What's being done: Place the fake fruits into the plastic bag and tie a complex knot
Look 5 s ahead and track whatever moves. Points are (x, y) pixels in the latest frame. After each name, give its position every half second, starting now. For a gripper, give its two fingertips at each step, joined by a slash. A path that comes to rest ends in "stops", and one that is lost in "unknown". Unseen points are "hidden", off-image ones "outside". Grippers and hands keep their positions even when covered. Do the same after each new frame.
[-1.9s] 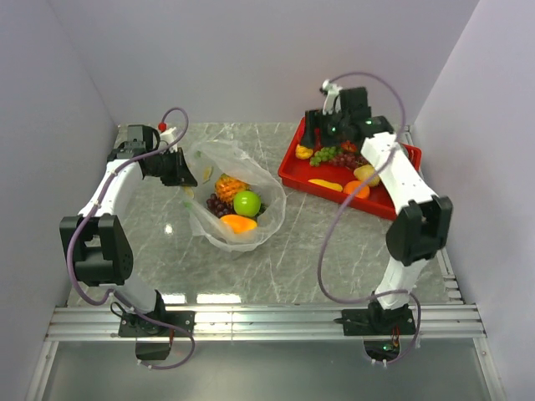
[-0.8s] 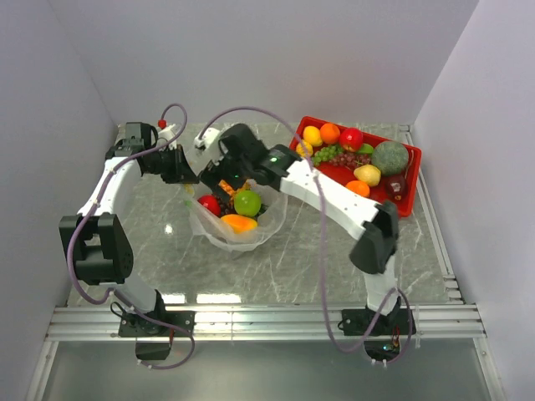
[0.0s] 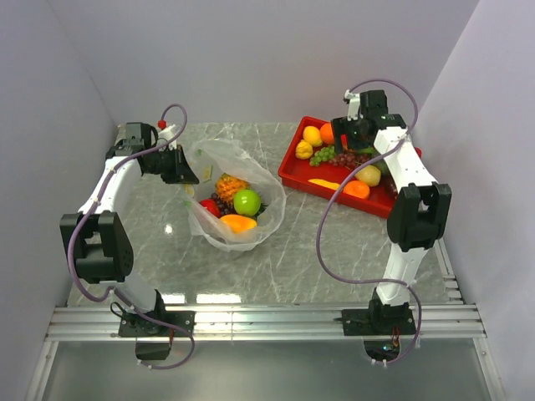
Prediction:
red grape bunch: (350, 160) (350, 160) (350, 160) (349, 160) (348, 161) (333, 165) (325, 163) (323, 162) (335, 153) (337, 132) (262, 146)
robot's right gripper: (335, 151)/(358, 146) (338, 161)/(357, 154) (335, 165)/(354, 157) (334, 163)/(347, 157) (338, 168)/(338, 168) (335, 163)/(342, 160) (335, 164)/(350, 156) (336, 169)/(340, 166) (347, 166)/(347, 166) (352, 139)/(352, 139) (286, 128)/(286, 128)

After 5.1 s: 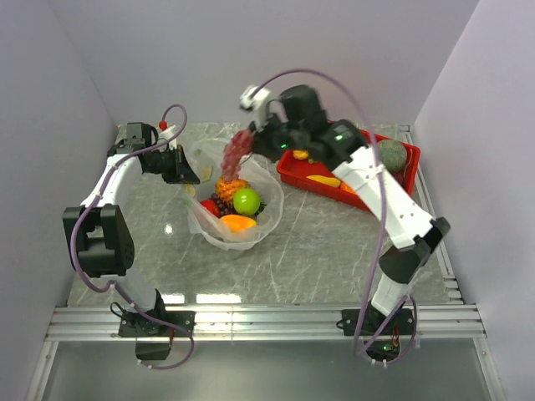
clear plastic bag: (232, 195) (231, 198) (231, 197) (230, 202) (226, 212) (229, 211) (229, 211) (231, 206) (208, 198) stops
red bell pepper: (209, 208) (211, 213) (211, 212) (213, 209) (215, 207) (215, 206) (215, 206) (215, 206) (183, 206) stops
red grape bunch: (236, 154) (218, 198) (212, 195) (219, 197) (236, 200) (243, 199) (244, 198) (246, 196) hidden hidden hidden
green apple: (247, 201) (247, 201) (246, 199) (244, 209) (241, 229) (242, 226) (242, 226) (242, 223) (213, 215) (208, 205) (209, 205)
orange-yellow mango: (237, 224) (237, 224) (236, 224) (229, 225) (213, 230) (214, 229) (214, 229) (214, 228) (186, 229) (181, 231) (181, 231)
small orange pineapple: (232, 190) (232, 190) (232, 190) (241, 199) (262, 216) (262, 215) (263, 215) (264, 214) (238, 206) stops
dark purple grape bunch: (222, 206) (224, 207) (226, 207) (227, 207) hidden hidden hidden hidden hidden (205, 231) (205, 231)
robot's left gripper: (199, 181)/(199, 181) (198, 181)/(199, 181) (198, 182)/(199, 182) (204, 179)/(205, 179) (217, 168)/(224, 169) (163, 174)/(180, 175) (167, 209)/(184, 210) (174, 185)/(174, 185) (168, 140)/(168, 140) (174, 162)/(174, 162) (172, 161)/(172, 161)
robot's right gripper: (253, 148)/(253, 148) (225, 191)/(235, 175) (256, 147)/(272, 135) (255, 210)/(255, 210) (258, 194)/(263, 190) (263, 195)/(274, 192) (243, 207)/(251, 206) (261, 171)/(261, 171) (296, 158)/(309, 151) (247, 181)/(263, 182) (221, 165)/(234, 168)

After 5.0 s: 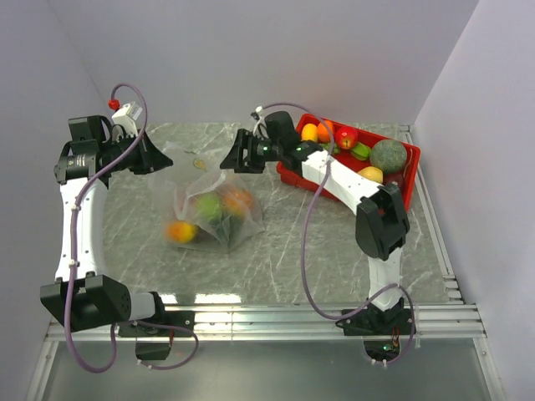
clear plastic bag: (207, 200) (206, 196) (226, 161) (231, 181) (231, 187) (249, 200) (251, 201) (250, 202) (246, 198) (248, 201) (249, 204)
red bell pepper: (186, 210) (186, 209) (210, 171) (212, 194) (211, 198) (223, 202) (223, 202) (222, 203) (222, 201) (226, 203) (229, 204)
red grape bunch: hidden (206, 191) (230, 162) (232, 185) (236, 193) (254, 199) (254, 197) (253, 196) (251, 194) hidden hidden
green apple: (209, 206) (209, 207) (229, 177) (228, 200) (229, 211) (241, 227) stops
orange-yellow mango: (181, 231) (181, 231) (202, 191) (205, 211) (199, 215) (212, 219) stops
small orange pineapple: (237, 204) (237, 203) (265, 181) (267, 202) (269, 205) (282, 222) (282, 221) (282, 217) (283, 211) (282, 217) (281, 223)
robot's left gripper: (172, 161)/(172, 161) (172, 161)/(172, 161) (147, 102)/(147, 102) (156, 145)/(156, 145) (148, 142)/(148, 142) (132, 129)/(160, 138) (238, 122)/(251, 143) (285, 135)/(291, 160) (297, 155)/(302, 171) (288, 198)/(289, 198) (285, 203)/(285, 203)
robot's right gripper: (220, 167)/(233, 170) (215, 166)/(215, 166) (293, 99)/(293, 99) (300, 128)/(300, 128) (301, 145)/(301, 145) (298, 151)/(298, 151) (297, 149)/(297, 149) (288, 139)/(288, 139) (282, 134)/(282, 134) (283, 143)/(284, 142) (304, 177)/(321, 155)

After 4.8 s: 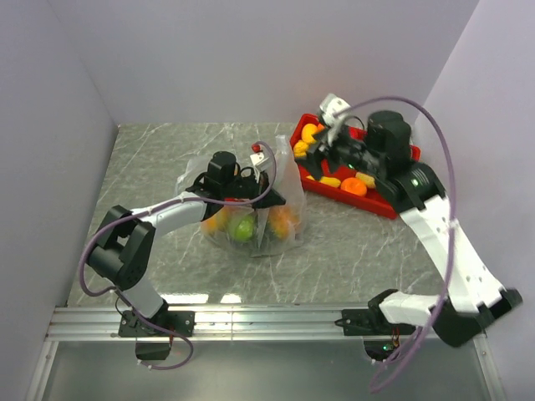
clear plastic bag: (249, 204) (247, 203) (246, 202) (247, 203) (248, 203) (250, 204) (252, 204) (254, 207) (255, 210) (258, 212) (257, 214)
green apple: (242, 228) (240, 228) (237, 229) (239, 228) (242, 226) (246, 226) (248, 228) (250, 229) (251, 230) stops
robot's left gripper: (285, 202)/(285, 202) (286, 204)/(286, 204) (274, 197)/(276, 200) (263, 206)/(263, 206) (268, 202)/(268, 202) (274, 202)/(274, 202) (274, 205)/(275, 206) (267, 203)/(268, 204) (275, 207)/(275, 207) (274, 212)/(277, 215) (249, 161)/(263, 180)
robot's right gripper: (295, 158)/(311, 137) (281, 181)/(296, 164) (279, 180)/(279, 180) (280, 172)/(280, 172) (276, 179)/(283, 176) (265, 186)/(278, 178) (276, 178)/(276, 178) (277, 176)/(278, 175) (266, 183)/(281, 180) (277, 181)/(277, 181) (282, 185)/(282, 185)

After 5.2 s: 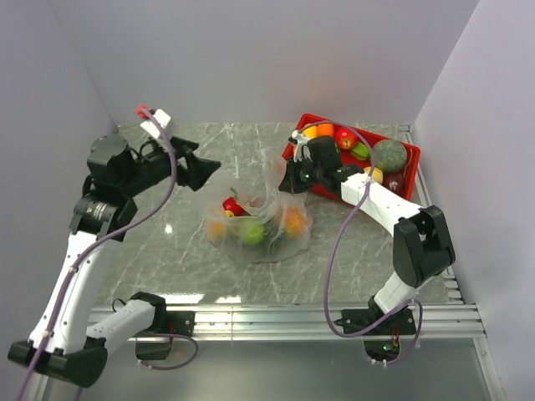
robot's left gripper: (200, 145)/(221, 162) (192, 183)/(202, 189) (203, 193)/(203, 193) (205, 196)/(205, 196) (198, 187)/(208, 192) (205, 184)/(205, 184) (207, 184)/(207, 184) (207, 175)/(207, 175) (208, 187)/(208, 187) (205, 181)/(205, 181) (205, 180)/(205, 180)
robot's right gripper: (280, 188)/(280, 188) (283, 188)/(283, 188) (282, 160)/(302, 147) (216, 183)/(228, 160) (220, 190)/(220, 190) (212, 198)/(219, 181) (198, 197)/(211, 177) (199, 217)/(205, 206) (212, 221)/(212, 221) (209, 220)/(213, 212) (212, 220)/(221, 202)

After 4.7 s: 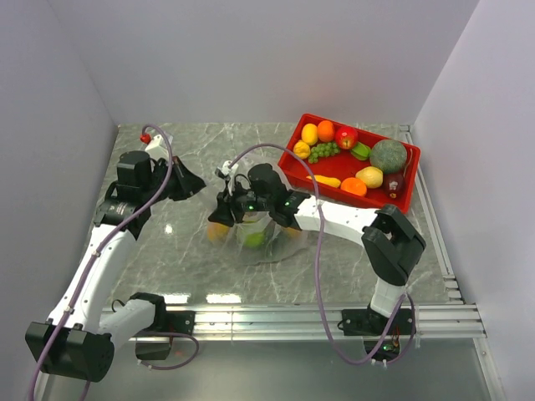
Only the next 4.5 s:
red grape bunch: hidden hidden hidden (262, 210) hidden hidden hidden (268, 219) stops
robot's left gripper: (205, 181)/(205, 181) (206, 175)/(206, 175) (207, 175)/(207, 175) (205, 168)/(205, 168) (205, 170)/(205, 170) (195, 166)/(213, 164) (190, 199)/(204, 208) (215, 207)/(221, 216) (219, 203)/(225, 214) (224, 211)/(224, 211)
robot's right gripper: (210, 219)/(215, 211) (216, 217)/(226, 198) (219, 212)/(231, 190) (224, 208)/(236, 188) (228, 216)/(228, 216) (236, 233)/(236, 233) (230, 226)/(230, 226) (229, 222)/(229, 222) (229, 221)/(229, 221) (234, 222)/(237, 215)

